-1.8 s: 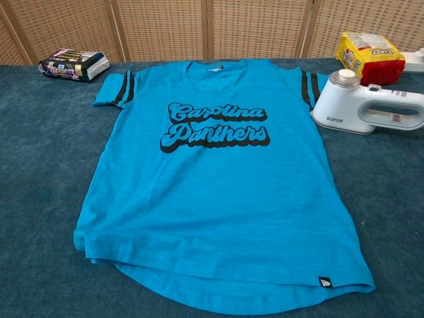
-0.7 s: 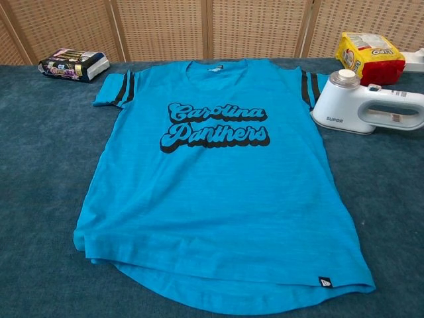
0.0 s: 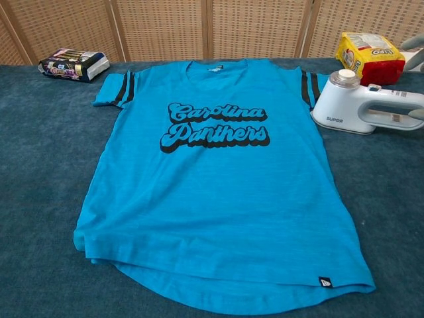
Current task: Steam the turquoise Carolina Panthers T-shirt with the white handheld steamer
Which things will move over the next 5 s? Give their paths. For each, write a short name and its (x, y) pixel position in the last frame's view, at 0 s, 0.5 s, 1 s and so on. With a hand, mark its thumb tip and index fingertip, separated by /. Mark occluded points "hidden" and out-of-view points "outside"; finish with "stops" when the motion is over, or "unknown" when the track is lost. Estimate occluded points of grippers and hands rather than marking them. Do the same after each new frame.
right robot hand: (409, 114)/(401, 46) (388, 106)/(387, 42) (386, 110)/(383, 50) (388, 113)/(384, 55) (396, 111)/(392, 54) (406, 105)/(401, 50) (396, 107)/(392, 57) (392, 104)/(388, 64) (389, 107)/(383, 74) (388, 106)/(385, 82) (382, 104)/(384, 84)

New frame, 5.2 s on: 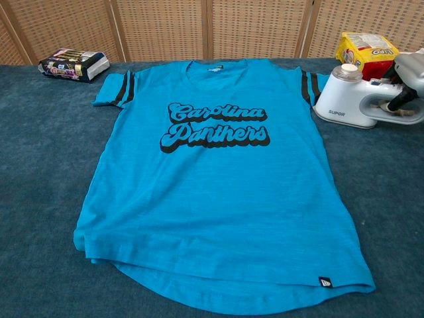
white handheld steamer: (368, 99) (370, 97) (376, 91) (382, 87) (387, 85) (380, 80) (368, 74) (357, 82) (348, 96) (333, 118) (308, 145)
left robot hand: outside outside (11, 246)/(52, 182) (59, 254)/(91, 203) (85, 252)/(101, 222) (90, 241)/(99, 222) (81, 225)/(91, 212) (76, 215)/(84, 205) (71, 215)/(76, 206) stops
right robot hand: (379, 104)/(384, 84) (379, 103)/(386, 81) (386, 98)/(394, 75) (392, 95)/(399, 71) (397, 93)/(403, 69) (390, 89)/(399, 64) (377, 85)/(387, 58) (365, 94)/(375, 65) (356, 108)/(361, 77) (341, 128)/(343, 97) (317, 152)/(316, 122)

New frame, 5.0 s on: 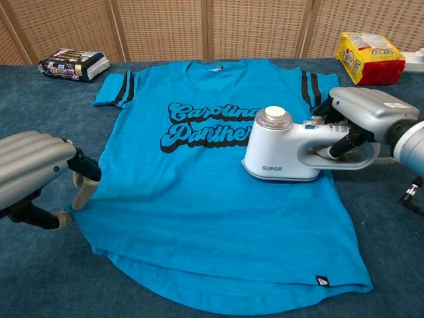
white handheld steamer: (308, 145) (282, 157) (282, 156) (294, 152) (272, 159) (263, 164) (274, 168) (276, 178) (273, 175) (274, 156) (281, 134)
left robot hand: (73, 217)/(76, 209) (72, 217)/(75, 209) (71, 216)/(74, 208) (72, 218)/(75, 210) (72, 218)/(73, 210) (71, 218)/(73, 210) (71, 220)/(73, 212) (72, 222)/(73, 214) (73, 224)/(75, 216) (75, 226)/(75, 218) (76, 226)/(78, 219)
right robot hand: (317, 152)/(316, 122) (292, 162)/(289, 132) (293, 159)/(289, 128) (305, 156)/(300, 125) (285, 161)/(279, 130) (276, 167)/(270, 137) (288, 172)/(280, 142) (291, 184)/(282, 153) (287, 180)/(279, 150) (286, 161)/(280, 133) (291, 139)/(287, 112)

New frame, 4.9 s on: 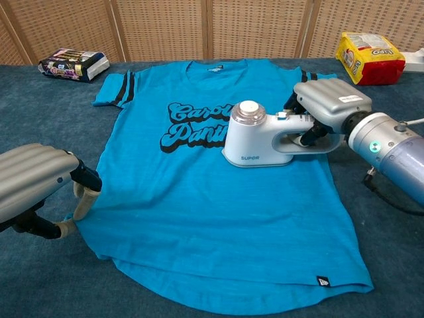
white handheld steamer: (281, 135) (280, 132) (272, 154) (275, 161) (289, 140) (298, 130) (277, 145) (268, 167) (274, 162) (290, 150) (329, 117)
right robot hand: (291, 139)/(288, 113) (290, 136)/(286, 110) (285, 160)/(278, 132) (290, 166)/(281, 138) (301, 145)/(296, 118) (309, 134)/(304, 108) (289, 152)/(282, 124) (282, 172)/(273, 144) (288, 166)/(279, 138) (302, 151)/(294, 123) (339, 115)/(337, 86)

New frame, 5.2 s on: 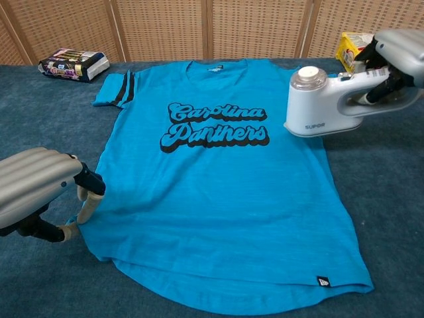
white handheld steamer: (348, 100) (373, 80) (382, 83) (378, 94) (372, 99) (372, 102) stops
left robot hand: (79, 229)/(80, 222) (79, 231)/(81, 224) (78, 232)/(79, 225) (76, 231)/(78, 225) (78, 232)/(79, 226) (80, 234)/(81, 227) (80, 240)/(87, 226) (59, 249)/(89, 202) (7, 227)/(36, 166) outside outside
right robot hand: (356, 99)/(358, 68) (383, 81)/(391, 50) (390, 85)/(401, 58) (385, 97)/(395, 72) (379, 105)/(386, 81) (377, 109)/(376, 81) (373, 113)/(373, 74) (379, 110)/(377, 63) (409, 114)/(404, 58) outside outside

